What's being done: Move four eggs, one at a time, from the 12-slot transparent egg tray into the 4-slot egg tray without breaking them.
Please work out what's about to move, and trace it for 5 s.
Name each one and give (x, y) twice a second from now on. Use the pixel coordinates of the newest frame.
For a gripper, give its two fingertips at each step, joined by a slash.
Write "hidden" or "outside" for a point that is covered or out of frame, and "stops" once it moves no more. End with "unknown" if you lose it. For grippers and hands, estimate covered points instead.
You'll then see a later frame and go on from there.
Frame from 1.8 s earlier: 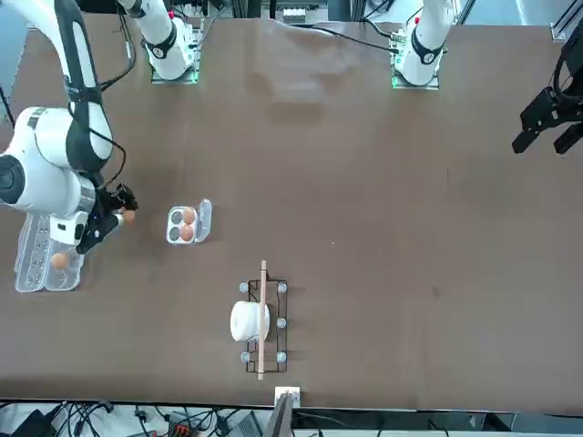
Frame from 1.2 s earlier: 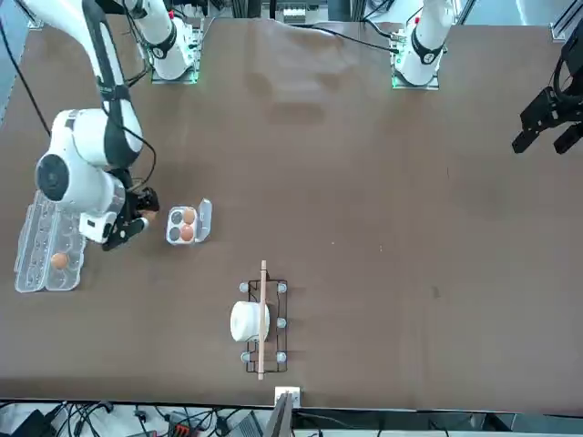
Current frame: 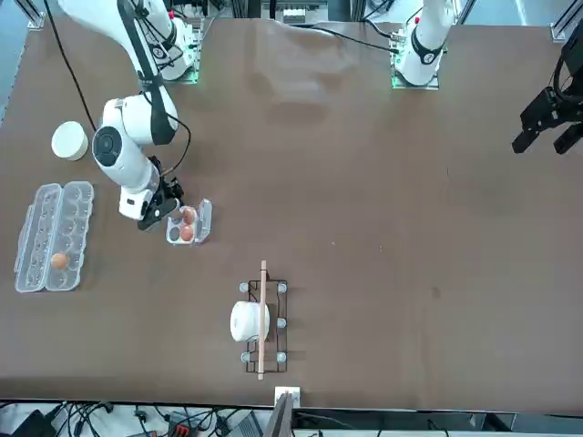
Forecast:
left gripper: (181, 207)/(172, 219) (181, 206)/(172, 220) (181, 205)/(171, 221) (181, 205)/(170, 222) (181, 203)/(168, 221) (169, 201)/(155, 221) (155, 200)/(139, 222) (140, 201)/(123, 225) (124, 209)/(107, 235) (108, 217)/(91, 246) (90, 229)/(76, 259)

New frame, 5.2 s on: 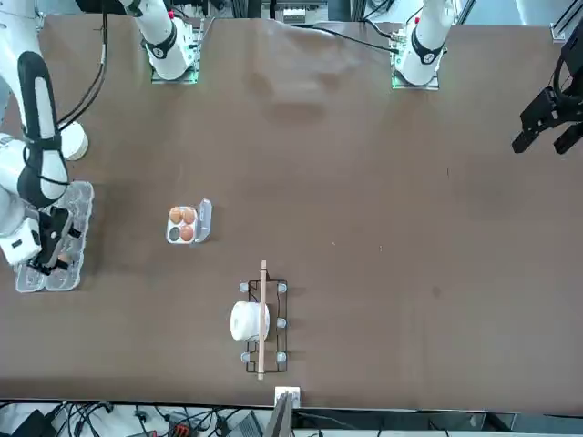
left gripper: (79, 235)/(67, 267) (70, 241)/(59, 273) (67, 244)/(57, 276) (64, 247)/(56, 279) (66, 245)/(58, 276) (68, 246)/(62, 276) (67, 248)/(60, 277) (67, 249)/(61, 277) (65, 251)/(60, 272) stops

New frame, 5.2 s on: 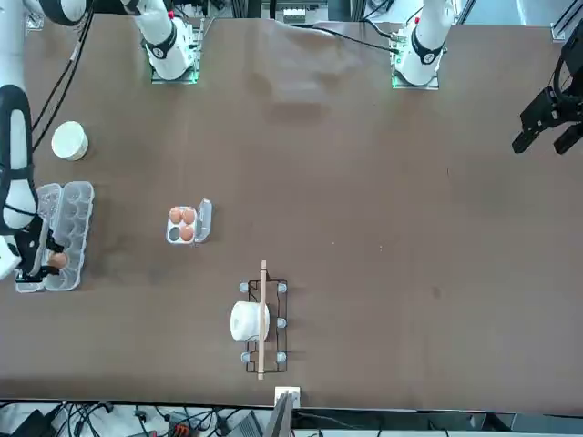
brown egg: (57, 260) (60, 249) (69, 239) (83, 234) (98, 232) (113, 231) (130, 233) (147, 231) (162, 231) (170, 231) (171, 230)
left gripper: (63, 249)/(58, 271) (66, 239)/(61, 262) (76, 228)/(68, 251) (90, 223)/(80, 245) (106, 222)/(95, 243) (122, 222)/(109, 241) (138, 226)/(127, 242) (156, 225)/(144, 240) (172, 224)/(161, 239) (179, 224)/(169, 239) (179, 223)/(170, 239)

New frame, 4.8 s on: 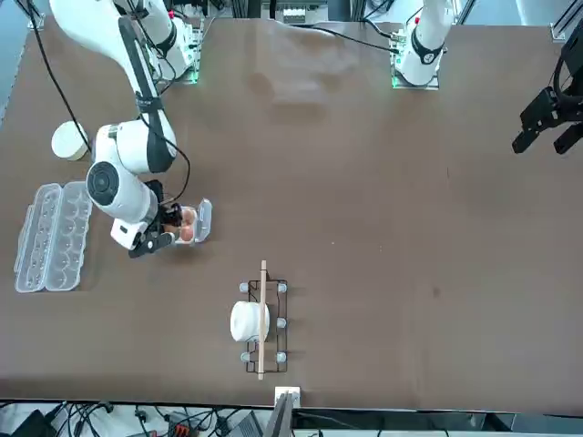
left gripper: (179, 223)/(170, 239) (179, 223)/(170, 239) (180, 224)/(172, 239) (184, 219)/(171, 241) (184, 219)/(171, 241) (177, 228)/(162, 246) (148, 237)/(126, 252) (122, 223)/(91, 230) (102, 196)/(67, 195) (90, 173)/(52, 172) (87, 169)/(49, 168)

